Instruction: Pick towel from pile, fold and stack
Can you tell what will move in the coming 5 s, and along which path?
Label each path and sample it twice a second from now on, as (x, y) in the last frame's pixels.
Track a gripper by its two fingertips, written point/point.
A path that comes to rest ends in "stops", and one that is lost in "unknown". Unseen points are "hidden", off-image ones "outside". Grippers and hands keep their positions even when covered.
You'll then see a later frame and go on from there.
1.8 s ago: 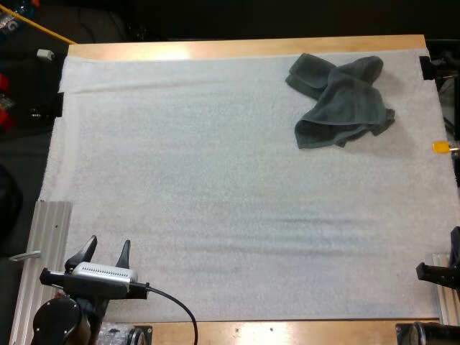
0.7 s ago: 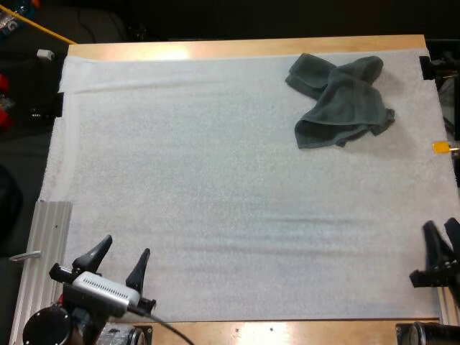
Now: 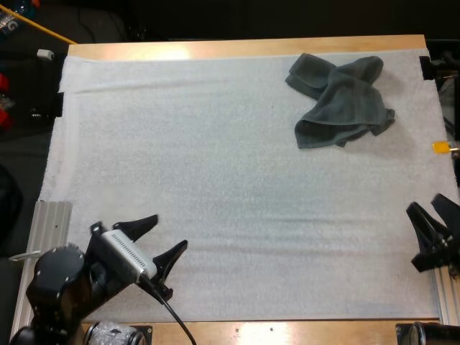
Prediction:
dark grey towel: (342, 103) (342, 103) (342, 103) (342, 103) (342, 103) (341, 103) (341, 103) (330, 114) (325, 151) (281, 191) (225, 203)
robot's left gripper: (161, 222)/(186, 243) (171, 206)/(195, 228) (171, 216)/(195, 236) (176, 229)/(197, 249) (180, 238)/(200, 258) (183, 240)/(201, 260) stops
robot's right gripper: (410, 207)/(438, 194) (375, 181)/(398, 169) (334, 146)/(356, 145) (326, 125)/(341, 136) (340, 118)/(348, 134) (338, 99)/(345, 113) (327, 101)/(327, 101) (339, 55)/(339, 55) (348, 109)/(348, 109) (264, 167)/(264, 167) (250, 172)/(250, 172)

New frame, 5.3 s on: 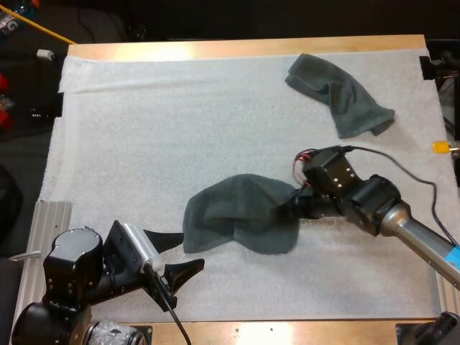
dark grey towel: (241, 213) (249, 213) (249, 211) (249, 211) (249, 211) (249, 212) (250, 212) (251, 212) (255, 217) (260, 223) (264, 229)
robot's left gripper: (183, 241)/(202, 261) (183, 241)/(202, 261) (166, 243)/(191, 257) (148, 251)/(176, 260) (148, 251)/(176, 260) (148, 255)/(176, 264) (148, 261)/(176, 269) (149, 261)/(177, 270) (167, 258)/(190, 271) (179, 262)/(201, 271) (191, 249)/(213, 253)
robot's right gripper: (295, 196)/(295, 196) (314, 200)/(338, 185) (339, 222)/(366, 212) (319, 253)/(344, 246) (288, 252)/(311, 253) (275, 247)/(296, 251) (279, 245)/(283, 246) (290, 249)/(290, 249) (323, 266)/(323, 266) stops

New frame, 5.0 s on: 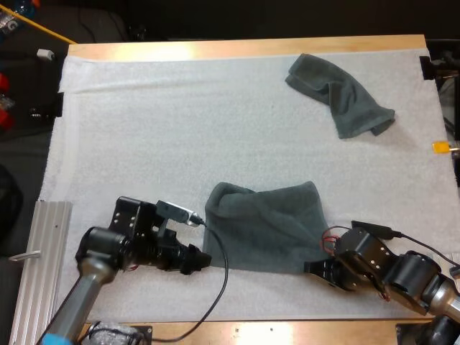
dark grey towel: (264, 229) (264, 229) (264, 229) (264, 229) (264, 229) (263, 224) (266, 222) (262, 269) (267, 264) (266, 248) (265, 233)
robot's left gripper: (191, 249)/(213, 253) (197, 247)/(219, 248) (203, 253)/(223, 252) (211, 256)/(225, 255) (216, 255)/(218, 255) (211, 247)/(212, 247) (204, 217)/(205, 217) (196, 266)/(197, 266) (214, 235)/(214, 235) (218, 190)/(218, 190) (203, 182)/(204, 182)
robot's right gripper: (324, 266)/(324, 266) (324, 266)/(324, 266) (324, 266)/(324, 266) (324, 266)/(324, 266) (324, 266)/(324, 266) (314, 232)/(315, 232) (330, 209)/(331, 209) (326, 254)/(326, 254) (317, 231)/(318, 231) (318, 192)/(319, 192) (315, 172)/(316, 172)

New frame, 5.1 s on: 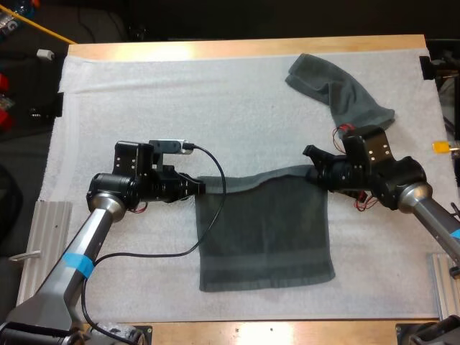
dark grey towel: (264, 230) (264, 223) (264, 219) (264, 219) (264, 219) (264, 219) (264, 219) (264, 219) (264, 219) (268, 223) (269, 224)
robot's left gripper: (204, 179)/(204, 179) (204, 171)/(222, 165) (187, 169)/(210, 171) (155, 231)/(183, 237) (155, 268)/(183, 272) (161, 269)/(188, 272) (161, 264)/(188, 267) (161, 264)/(188, 267) (161, 264)/(188, 267) (163, 265)/(189, 268) (184, 271)/(207, 271)
robot's right gripper: (315, 170)/(315, 170) (293, 137)/(307, 143) (317, 152)/(340, 148) (354, 221)/(379, 214) (367, 257)/(392, 250) (346, 265)/(369, 260) (328, 258)/(349, 255) (319, 260)/(339, 260) (328, 258)/(333, 259) (345, 270)/(345, 270) (350, 267)/(351, 267)

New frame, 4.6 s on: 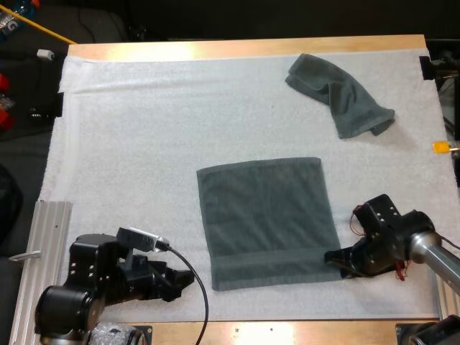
dark grey towel: (269, 224) (269, 224) (269, 224) (269, 224) (270, 225) (272, 230) (271, 224) (270, 213) (270, 205) (270, 204) (270, 201)
robot's left gripper: (169, 268)/(194, 270) (191, 274)/(214, 274) (217, 278)/(242, 278) (222, 282)/(247, 280) (230, 284)/(238, 283) (231, 285)/(232, 285) (232, 257)/(232, 257) (217, 218)/(217, 217) (216, 198)/(216, 197) (215, 192)/(216, 192) (213, 191)/(223, 182)
robot's right gripper: (348, 271)/(349, 270) (350, 267)/(351, 267) (350, 267)/(351, 267) (350, 267)/(351, 267) (350, 267)/(351, 267) (357, 266)/(357, 266) (330, 235)/(330, 235) (312, 200)/(312, 200) (319, 174)/(319, 175) (321, 172)/(322, 172) (310, 144)/(317, 151)

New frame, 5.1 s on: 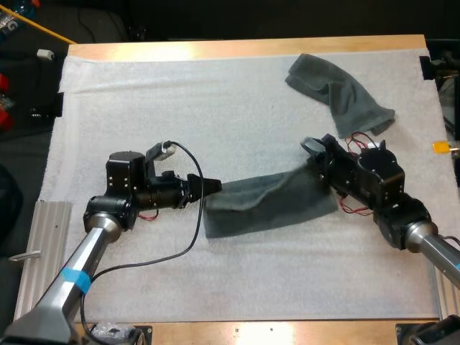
dark grey towel: (270, 201) (268, 197) (267, 196) (267, 196) (267, 196) (267, 196) (267, 196) (267, 196) (278, 197) (288, 203) (297, 211)
robot's left gripper: (213, 186)/(223, 178) (207, 181)/(217, 177) (183, 210)/(198, 209) (168, 252)/(186, 252) (164, 252)/(183, 251) (164, 252)/(183, 251) (164, 252)/(183, 251) (164, 252)/(183, 251) (164, 256)/(184, 255) (169, 258)/(188, 258) (173, 260)/(190, 261)
robot's right gripper: (306, 140)/(318, 152) (304, 146)/(323, 150) (331, 183)/(361, 177) (348, 194)/(382, 184) (329, 193)/(359, 183) (344, 183)/(369, 184) (332, 193)/(350, 199) (313, 200)/(332, 207) (345, 193)/(346, 193) (390, 188)/(390, 188) (311, 203)/(311, 203)

